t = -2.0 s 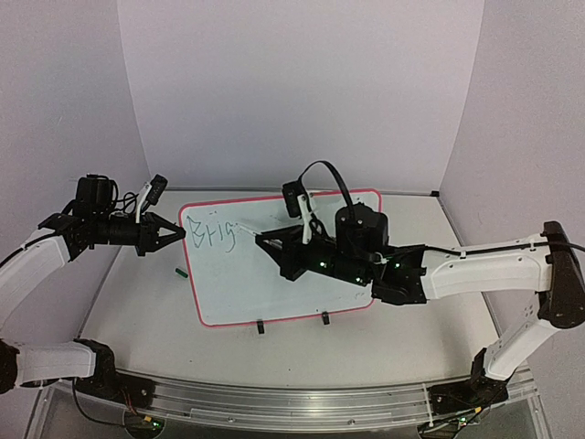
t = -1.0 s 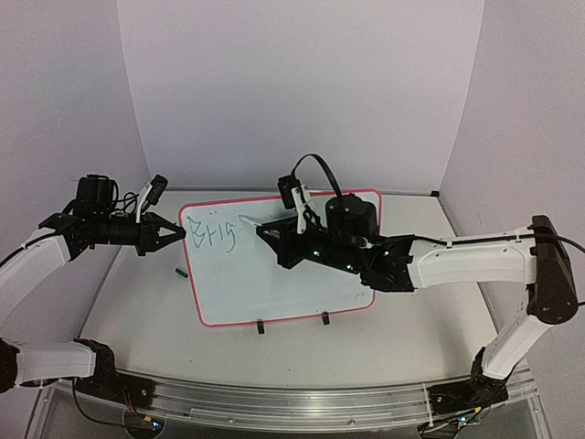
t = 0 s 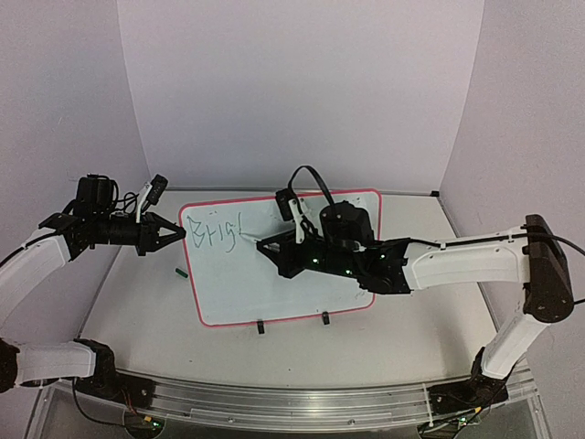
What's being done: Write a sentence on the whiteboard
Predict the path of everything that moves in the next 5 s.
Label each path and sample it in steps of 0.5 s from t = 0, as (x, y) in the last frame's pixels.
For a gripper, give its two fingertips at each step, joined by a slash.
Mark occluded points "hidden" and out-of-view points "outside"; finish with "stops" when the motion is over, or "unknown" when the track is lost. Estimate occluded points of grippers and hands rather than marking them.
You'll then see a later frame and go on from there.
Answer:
white marker pen: (261, 242) (261, 237) (271, 229) (272, 242) (276, 238) (280, 234) (286, 231) (289, 230) (284, 222) (283, 226) (286, 239)
right gripper: (257, 247)/(260, 241) (256, 241)/(259, 235) (265, 235)/(268, 228) (267, 247)/(270, 241) (271, 243)/(274, 237) (276, 238)/(279, 232) (281, 236)/(284, 229) (284, 235)/(287, 228) (278, 227)/(282, 221) (277, 231)/(281, 225) (280, 244)/(284, 238)

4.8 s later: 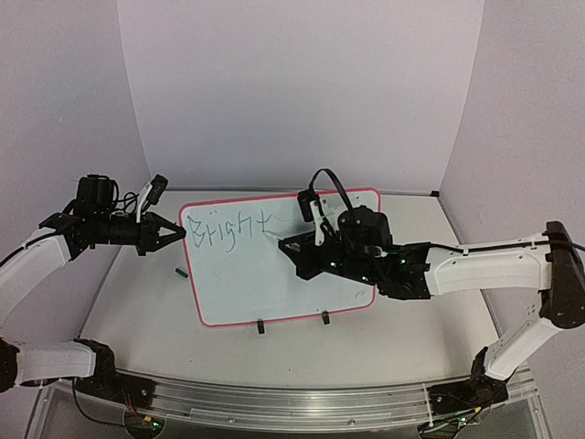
white marker pen: (283, 241) (290, 235) (292, 236) (296, 237) (299, 234) (295, 234) (294, 240) (301, 238) (304, 231) stops
right gripper: (278, 246)/(282, 240) (285, 240)/(289, 233) (288, 241)/(292, 235) (292, 243)/(295, 236) (294, 240)/(298, 234) (291, 239)/(294, 233) (289, 246)/(293, 239) (297, 243)/(300, 237) (300, 237)/(303, 230) stops

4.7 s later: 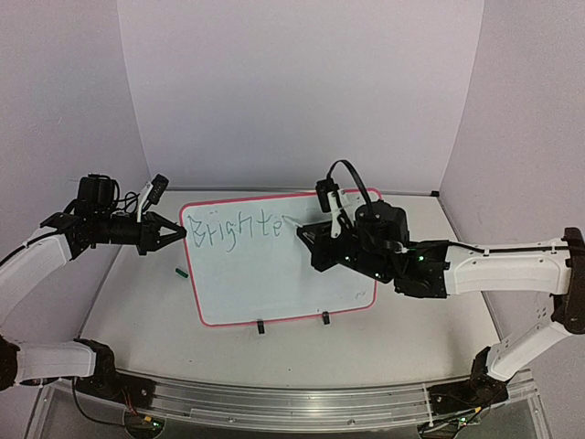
white marker pen: (301, 228) (302, 231) (304, 234) (306, 236) (309, 232) (312, 227) (318, 226) (325, 227) (333, 228) (340, 227) (332, 225)
right gripper: (296, 233)/(300, 227) (298, 236)/(302, 230) (300, 239)/(303, 233) (301, 242)/(305, 236) (305, 238)/(308, 231) (308, 232)/(312, 226) (314, 231)/(317, 225) (321, 232)/(325, 226) (328, 234)/(332, 227) (335, 231)/(339, 225) (326, 230)/(331, 223)

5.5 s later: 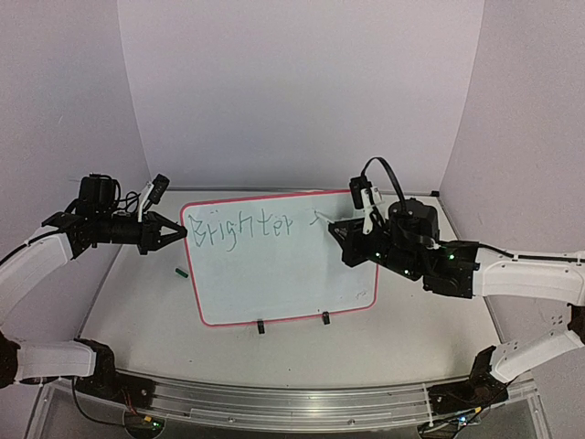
white marker pen: (333, 224) (335, 240) (341, 229) (342, 229) (341, 234) (342, 235) (346, 231) (343, 230) (346, 227) (348, 237) (353, 236)
right gripper: (328, 229)/(332, 223) (330, 245)/(334, 239) (336, 235)/(340, 228) (337, 235)/(342, 228) (337, 239)/(341, 233) (338, 240)/(342, 233) (341, 236)/(346, 230) (338, 236)/(343, 230) (342, 232)/(346, 226) (343, 241)/(348, 236) (349, 242)/(353, 236)

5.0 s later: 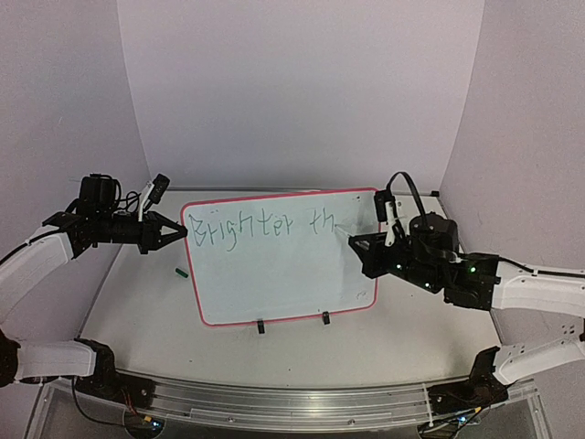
white marker pen: (353, 237) (358, 232) (359, 231) (354, 232) (353, 235) (355, 233) (358, 230) (360, 232) (367, 229) (367, 231) (366, 234)
right gripper: (348, 242)/(353, 236) (354, 237)/(358, 231) (354, 236)/(359, 230) (350, 236)/(354, 230) (349, 240)/(353, 234) (351, 237)/(355, 231) (353, 235)/(358, 229) (356, 237)/(360, 230) (362, 234)/(367, 228) (363, 236)/(367, 229) (361, 239)/(366, 233)

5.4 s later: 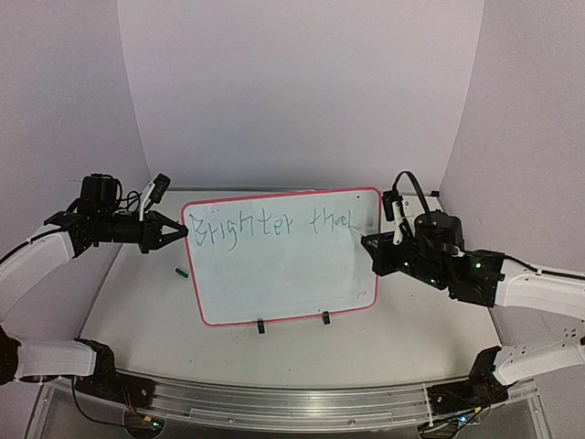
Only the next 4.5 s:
white marker pen: (365, 237) (366, 232) (366, 225) (369, 222) (371, 231) (373, 240) (372, 231) (370, 226) (372, 232) (372, 234)
right gripper: (360, 241)/(365, 236) (362, 237)/(366, 231) (361, 230)/(366, 223) (364, 226)/(369, 220) (367, 236)/(371, 230) (368, 245)/(373, 239) (367, 236)/(372, 230) (366, 230)/(370, 224) (367, 236)/(372, 230) (367, 240)/(372, 233)

